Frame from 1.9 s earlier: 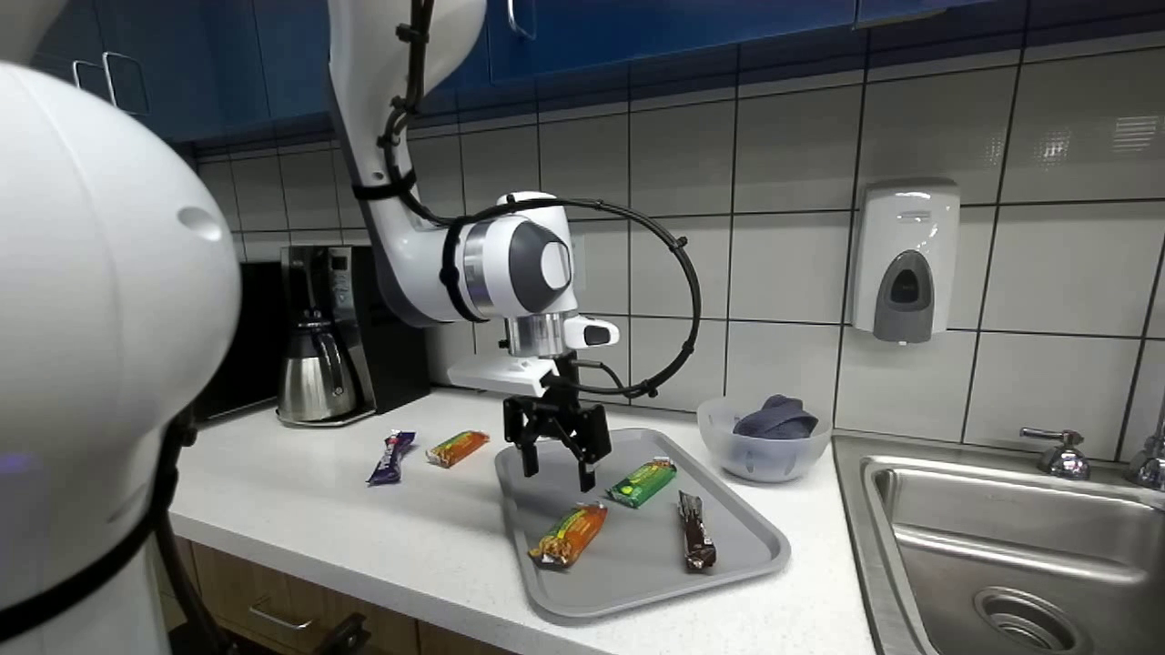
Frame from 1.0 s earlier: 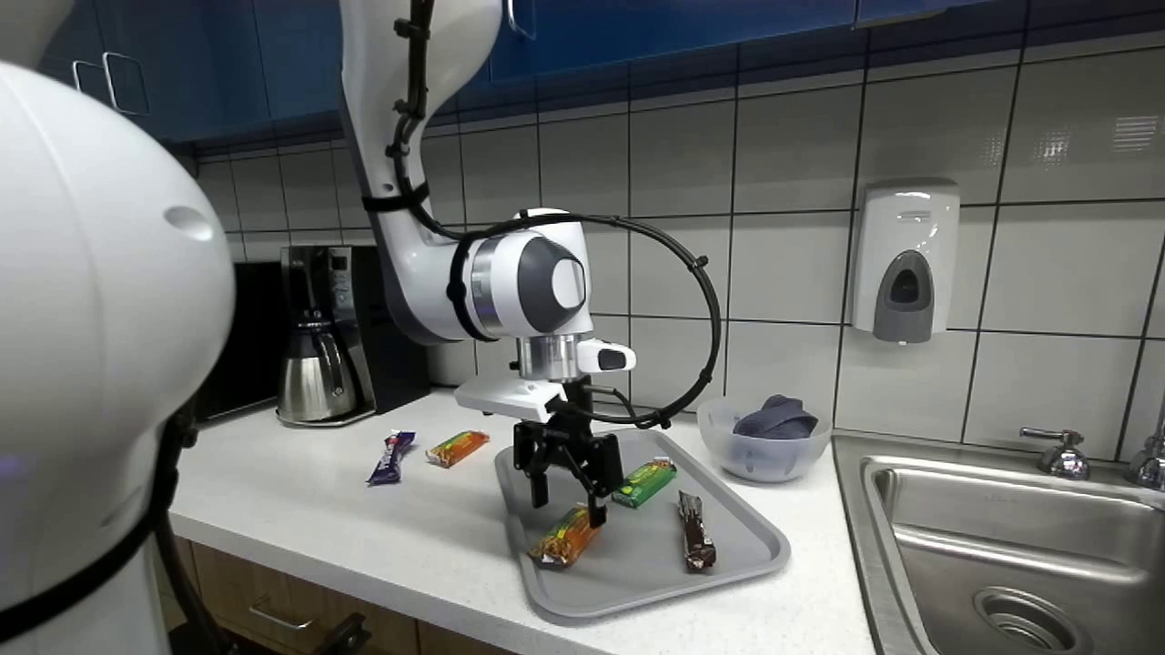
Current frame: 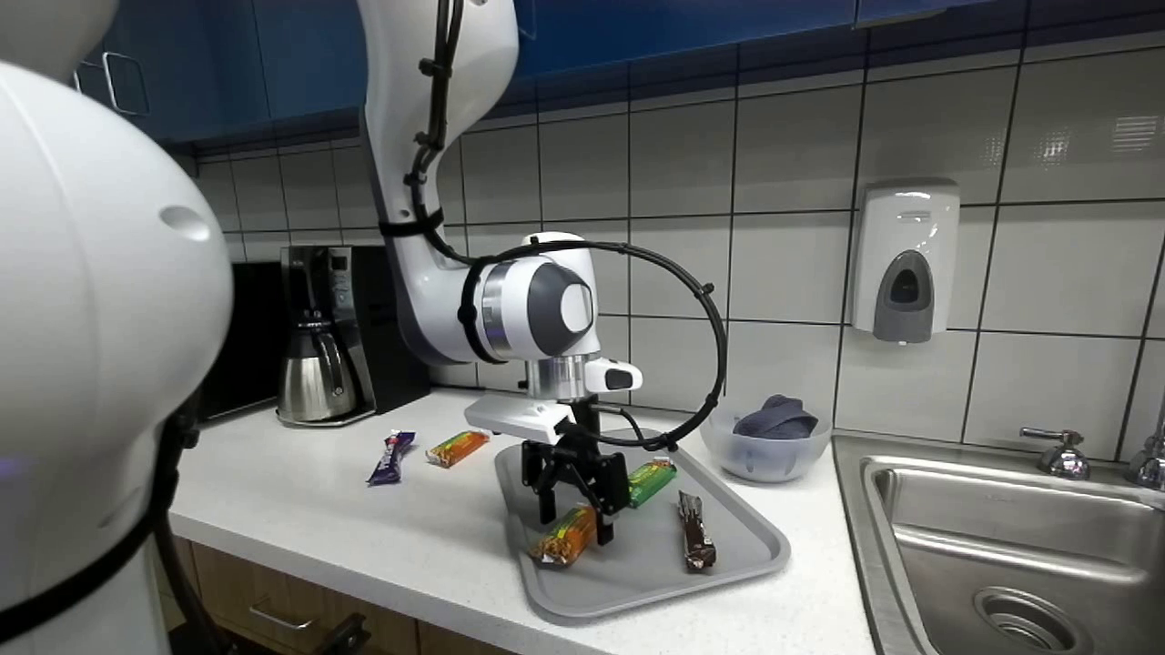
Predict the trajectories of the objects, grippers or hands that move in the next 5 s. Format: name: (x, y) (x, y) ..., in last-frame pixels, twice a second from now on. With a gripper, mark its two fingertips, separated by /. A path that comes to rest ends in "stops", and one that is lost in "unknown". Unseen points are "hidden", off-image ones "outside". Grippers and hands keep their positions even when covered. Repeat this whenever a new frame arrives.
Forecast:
orange snack bar: (568, 535) (570, 535) (573, 535) (573, 520) (562, 495) (532, 477) (498, 467) (464, 463) (443, 464) (427, 468) (412, 471)
gripper: (605, 540)/(549, 523) (600, 545)/(563, 533) (596, 540)/(571, 532) (596, 524)/(570, 517) (582, 500)/(557, 493) (555, 479)/(531, 474) (518, 469)/(496, 464) (483, 465)/(461, 461) (456, 460)/(434, 456) (441, 467)/(419, 462) (431, 471)/(409, 467)

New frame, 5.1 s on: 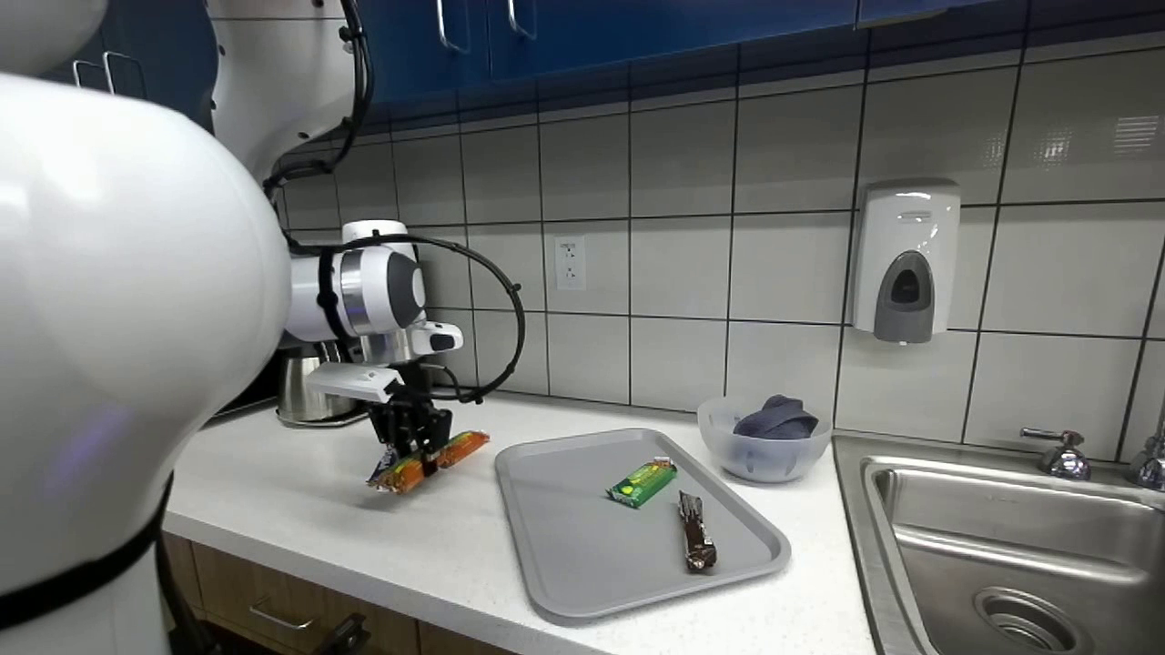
orange snack bar: (410, 471) (405, 476) (402, 482) (401, 491) stops
gripper: (431, 472)/(409, 468) (427, 477)/(405, 473) (421, 482)/(398, 479) (421, 487)/(394, 484) (432, 480)/(386, 473) (450, 472)/(406, 466) (477, 458)/(434, 450) (508, 450)/(466, 441) (543, 448)/(501, 438) (573, 450)/(530, 438) (606, 452)/(560, 440)

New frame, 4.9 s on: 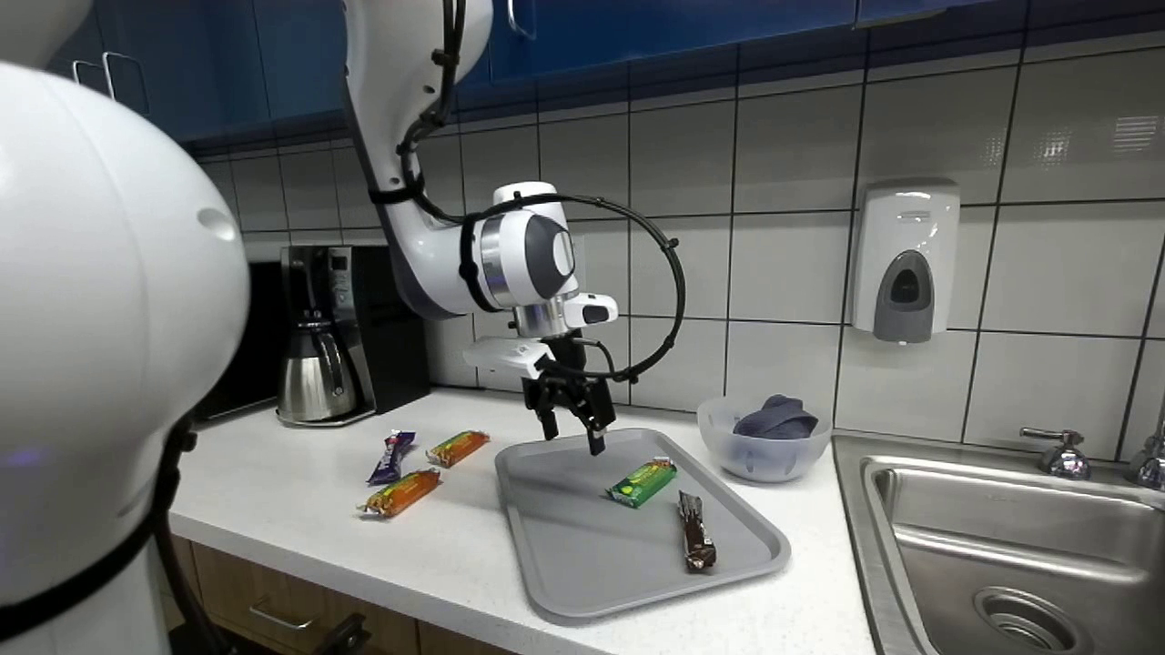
green snack bar: (641, 482) (641, 482) (641, 482) (641, 482) (641, 482) (641, 482) (641, 482) (642, 482) (642, 481) (631, 468) (608, 457)
gripper: (598, 451)/(552, 439) (625, 456)/(577, 443) (643, 466)/(595, 452) (654, 475)/(607, 460) (665, 481)/(618, 465) (670, 483)/(622, 468) (669, 488)/(624, 474) (657, 491)/(635, 484) (657, 487)/(635, 480) (646, 473)/(624, 467) (619, 462)/(598, 456)

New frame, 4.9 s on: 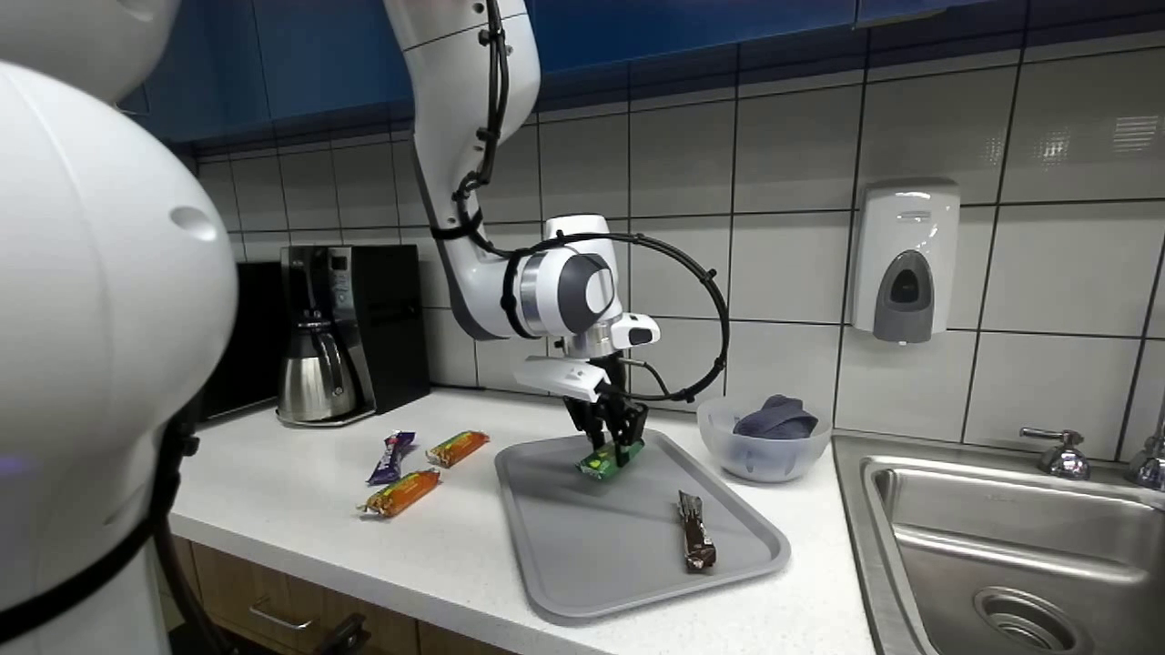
green snack bar: (612, 457) (584, 456) (557, 453) (527, 460) (497, 466) (481, 471) (472, 478) (463, 485) (450, 491) (446, 497) (443, 507)
gripper: (623, 463)/(601, 457) (598, 459)/(576, 453) (572, 458)/(550, 452) (542, 463)/(520, 458) (513, 470)/(489, 465) (495, 475)/(470, 471) (491, 479)/(466, 475) (481, 485)/(455, 483) (467, 489)/(439, 487) (464, 494)/(437, 493) (461, 506)/(434, 504)

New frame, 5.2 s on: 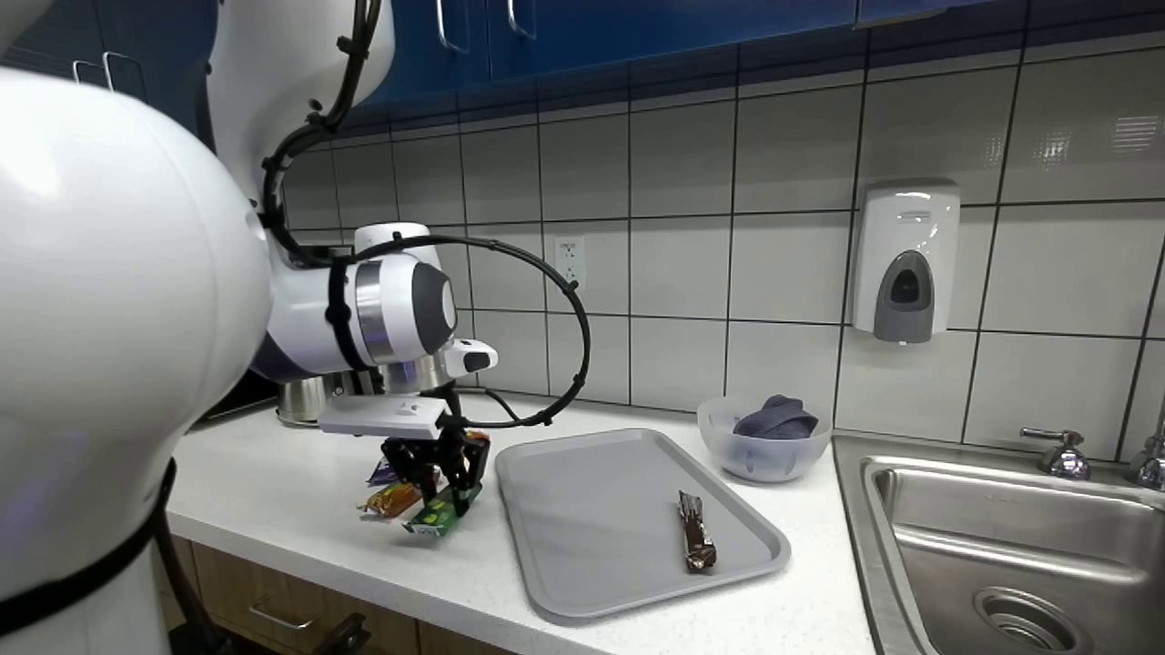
gripper: (461, 510)/(433, 509) (461, 520)/(433, 519) (468, 521)/(422, 519) (480, 507)/(420, 505) (495, 494)/(437, 490) (530, 481)/(474, 475) (573, 483)/(515, 475) (613, 486)/(553, 478) (652, 487)/(589, 478) (690, 493)/(624, 483) (716, 506)/(649, 496)

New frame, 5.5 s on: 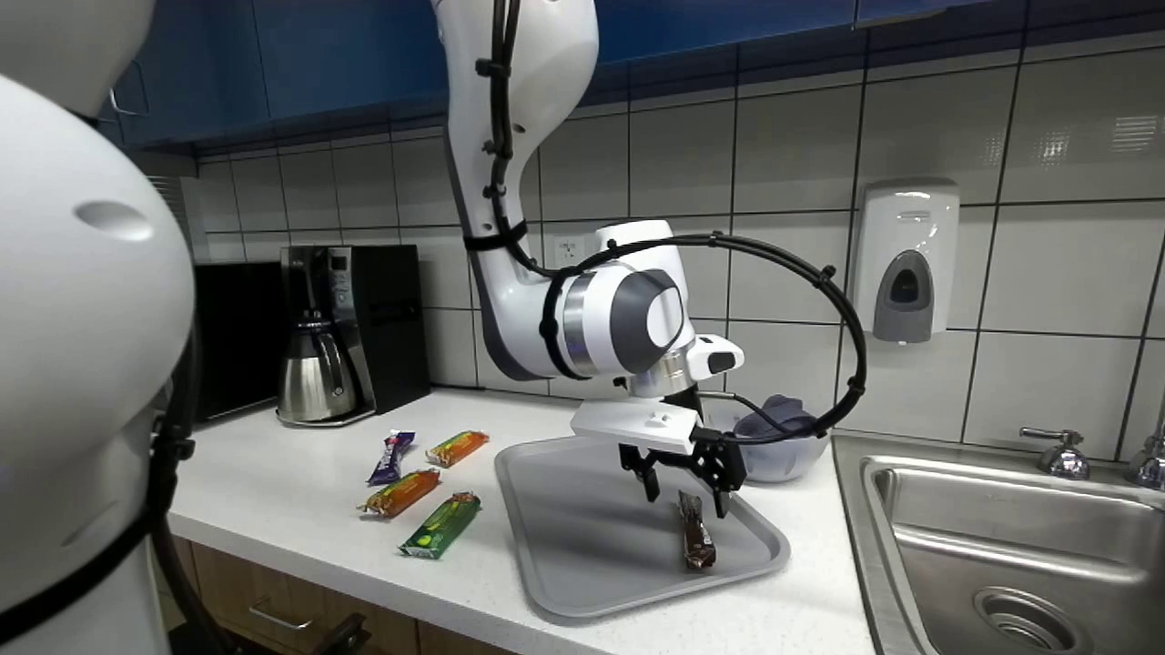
brown candy bar: (695, 531) (695, 531) (695, 531) (699, 521) (702, 511) (714, 505) (743, 508) (771, 512) (787, 522) (792, 539) (795, 549)
gripper: (721, 511)/(655, 500) (725, 518)/(660, 505) (710, 525)/(679, 519) (703, 523)/(692, 520) (707, 508)/(697, 505) (726, 495)/(715, 493) (754, 494)/(743, 492) (788, 501)/(776, 498) (810, 514)/(797, 511) (812, 530)/(799, 526) (815, 553)/(802, 549)

